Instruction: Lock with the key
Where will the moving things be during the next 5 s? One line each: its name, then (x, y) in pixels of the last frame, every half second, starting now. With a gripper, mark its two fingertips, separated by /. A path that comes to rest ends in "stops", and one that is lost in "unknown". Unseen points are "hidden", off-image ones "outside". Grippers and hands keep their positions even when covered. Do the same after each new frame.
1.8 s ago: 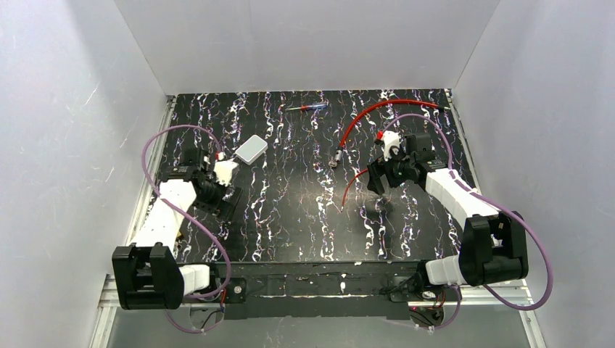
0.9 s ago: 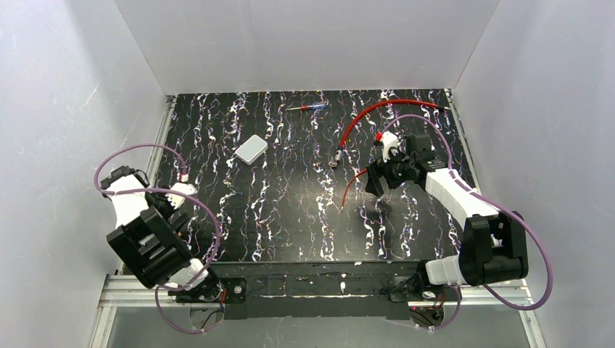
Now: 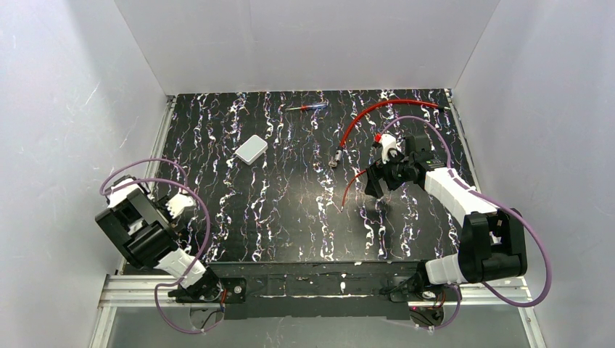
brass padlock: hidden hidden hidden (259, 176) (280, 178) (291, 177) (297, 181) (302, 185) (305, 201) (305, 217) (304, 221)
left gripper: (170, 231)/(180, 236) (175, 233)/(184, 238) (187, 213)/(196, 218) (234, 197)/(244, 195) (270, 195)/(280, 190) (281, 194)/(290, 189) (284, 196)/(296, 189) (274, 200)/(291, 193) (258, 221)/(278, 219) (260, 236)/(278, 239) (265, 237)/(281, 241)
right gripper: (366, 193)/(379, 198) (363, 185)/(376, 190) (358, 160)/(371, 168) (341, 155)/(355, 164) (314, 170)/(329, 175) (294, 177)/(304, 183) (299, 179)/(305, 186) (305, 182)/(309, 188) (310, 200)/(314, 204) (311, 217)/(314, 220) (309, 220)/(313, 223)

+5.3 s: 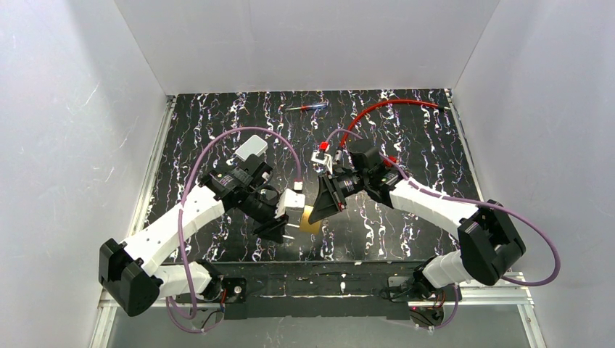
brass padlock: (304, 221) (302, 223) (298, 215) (297, 199) (299, 198) (301, 198) (303, 192) stops
small metal key: hidden hidden (319, 214) (317, 194) (319, 193) hidden hidden hidden hidden hidden hidden
left gripper: (269, 237)/(283, 242) (277, 236)/(283, 239) (280, 228)/(283, 231) (283, 217)/(285, 220) (287, 216)/(288, 219) (288, 215)/(289, 218) (289, 208)/(290, 212) (291, 208)/(292, 212) (294, 211)/(295, 215) stops
right gripper: (309, 220)/(313, 223) (313, 202)/(318, 205) (323, 177)/(326, 188) (326, 173)/(326, 197) (311, 187)/(313, 211) (306, 199)/(305, 210) (305, 198)/(303, 205) stops

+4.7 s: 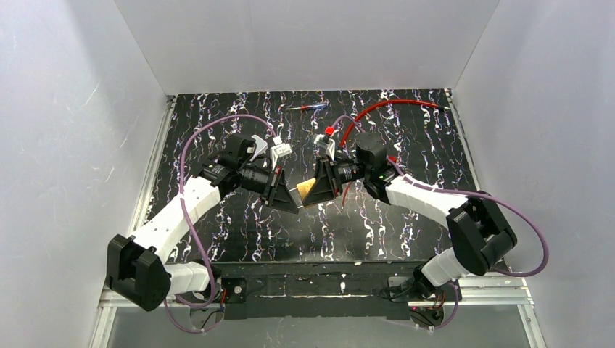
brass padlock: (303, 192) (303, 188) (306, 179) (311, 170) (310, 167) (307, 167) (305, 172) (302, 178) (300, 183) stops
left gripper: (297, 210)/(298, 213) (298, 206)/(299, 210) (297, 193)/(297, 197) (292, 173)/(291, 177) (292, 163)/(291, 167) (294, 164)/(293, 168) (294, 169)/(293, 173) (293, 175)/(292, 179) (291, 180)/(290, 184) stops
right gripper: (305, 199)/(304, 206) (305, 194)/(304, 202) (306, 184)/(305, 191) (310, 174)/(308, 180) (307, 171)/(306, 177) (303, 172)/(303, 177) (307, 176)/(305, 182) (315, 182)/(314, 189) (321, 185)/(320, 193) (318, 187)/(318, 192) (317, 189)/(317, 194)

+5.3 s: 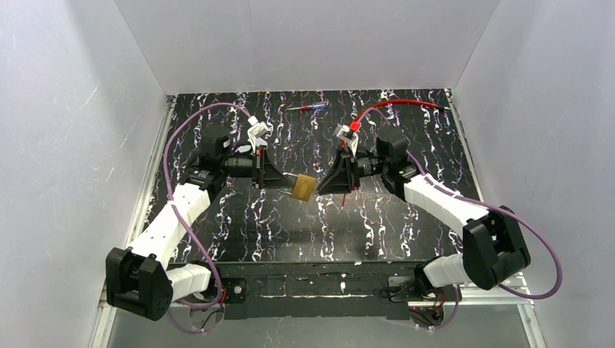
brass padlock: (299, 186) (299, 187) (299, 187) (285, 177) (269, 165) (223, 185) (207, 197) (201, 204) (200, 203) stops
small metal key: (317, 191) (317, 191) (317, 193) (320, 196) (324, 198) (325, 200) (325, 200) (325, 201) (325, 201) (325, 201) (319, 191)
left gripper: (292, 184)/(291, 187) (292, 185)/(291, 188) (292, 185)/(291, 188) (278, 174)/(277, 178) (263, 163)/(262, 166) (216, 183)/(220, 185) (201, 193)/(206, 194) (196, 198)/(201, 199) (195, 193)/(203, 194) (197, 184)/(209, 185) (246, 169)/(252, 184)
right gripper: (317, 189)/(318, 194) (317, 187)/(318, 191) (315, 191)/(316, 196) (321, 195)/(322, 199) (328, 198)/(328, 201) (329, 200)/(330, 203) (329, 201)/(330, 204) (329, 202)/(330, 205) (329, 201)/(330, 204) (328, 201)/(329, 204) (320, 189)/(321, 193)

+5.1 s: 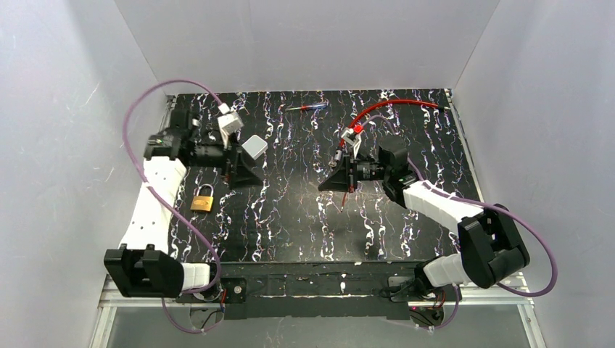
small metal key: (318, 188) (305, 198) (306, 202) hidden hidden hidden hidden (225, 200) stops
left gripper: (258, 165)/(262, 184) (293, 189)/(294, 199) (300, 197)/(301, 202) (287, 195)/(288, 198) (247, 199)/(250, 201) (221, 202)/(225, 203) (220, 200)/(232, 201) (229, 198)/(250, 202) (238, 199)/(261, 201) (244, 197)/(268, 197) (250, 190)/(271, 190)
right gripper: (318, 186)/(319, 190) (309, 198)/(310, 201) (308, 201)/(309, 205) (312, 193)/(312, 208) (319, 190)/(318, 210) (322, 190)/(321, 212) (342, 185)/(358, 193) (372, 174)/(392, 185) (382, 163)/(399, 174) (386, 156)/(399, 166) (384, 153)/(394, 162)

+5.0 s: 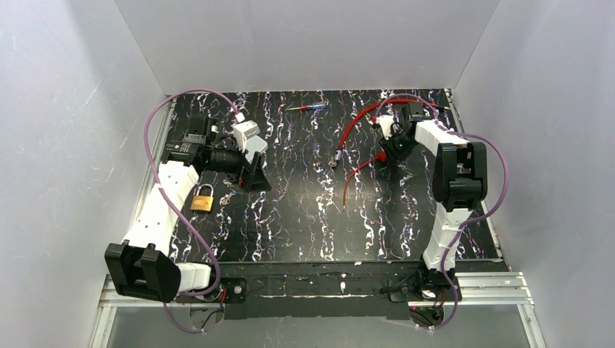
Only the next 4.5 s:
thin red cable lock: (366, 171) (366, 171) (366, 171) (365, 172) (360, 176) (357, 178) (357, 178) (357, 179) (351, 181) (323, 188)
right gripper: (384, 153)/(394, 162) (384, 153)/(393, 161) (379, 153)/(389, 160) (374, 159)/(385, 166) (374, 165)/(383, 169) (375, 168)/(383, 171) (373, 170)/(382, 173) (370, 173)/(380, 176) (368, 175)/(377, 178) (347, 182)/(356, 184)

